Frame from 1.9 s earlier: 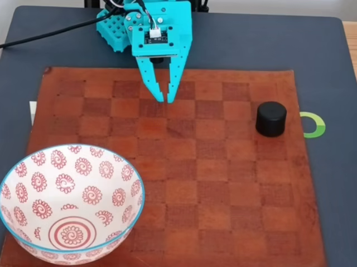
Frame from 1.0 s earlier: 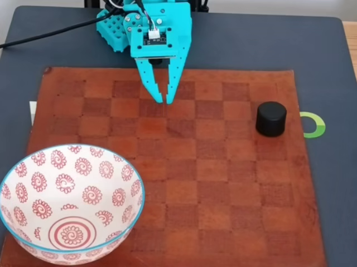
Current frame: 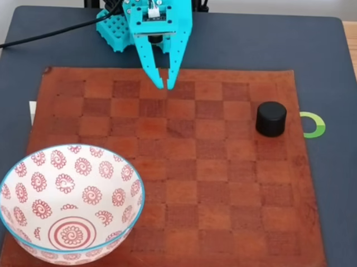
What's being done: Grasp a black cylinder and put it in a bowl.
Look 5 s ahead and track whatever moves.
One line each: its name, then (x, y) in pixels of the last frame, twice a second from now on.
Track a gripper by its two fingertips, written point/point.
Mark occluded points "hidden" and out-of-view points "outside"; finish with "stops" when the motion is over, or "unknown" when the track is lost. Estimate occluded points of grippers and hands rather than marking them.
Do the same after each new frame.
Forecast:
black cylinder: (271, 119) (271, 119) (271, 119) (271, 119) (271, 119) (271, 119) (271, 118) (272, 118) (238, 109) (194, 99) (147, 110)
turquoise gripper: (161, 88)/(170, 88) (161, 63)/(171, 65) (171, 72)/(181, 73) (223, 88)/(234, 87) (241, 103)/(279, 93) (247, 118)/(295, 106) (250, 124)/(292, 113) (255, 123)/(290, 113) (221, 114)/(256, 106) (175, 102)/(214, 97) (126, 113)/(167, 111)

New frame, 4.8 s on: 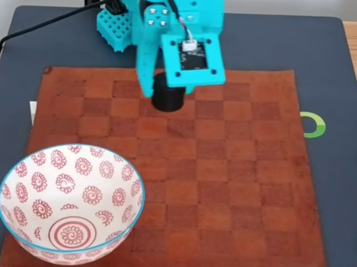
black cylinder: (168, 92) (114, 138) (79, 179) (75, 216) (74, 230) stops
turquoise gripper: (148, 96)/(188, 92) (92, 140)/(134, 138) (53, 171)/(99, 170) (40, 181)/(92, 182) (41, 159)/(82, 161) (51, 117)/(70, 119) outside outside outside outside (171, 101)/(181, 101)

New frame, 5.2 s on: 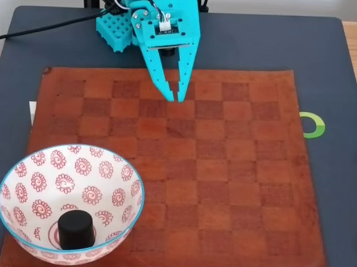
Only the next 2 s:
turquoise gripper: (171, 101)/(181, 101) (167, 101)/(176, 102) (162, 102)/(172, 102) stops

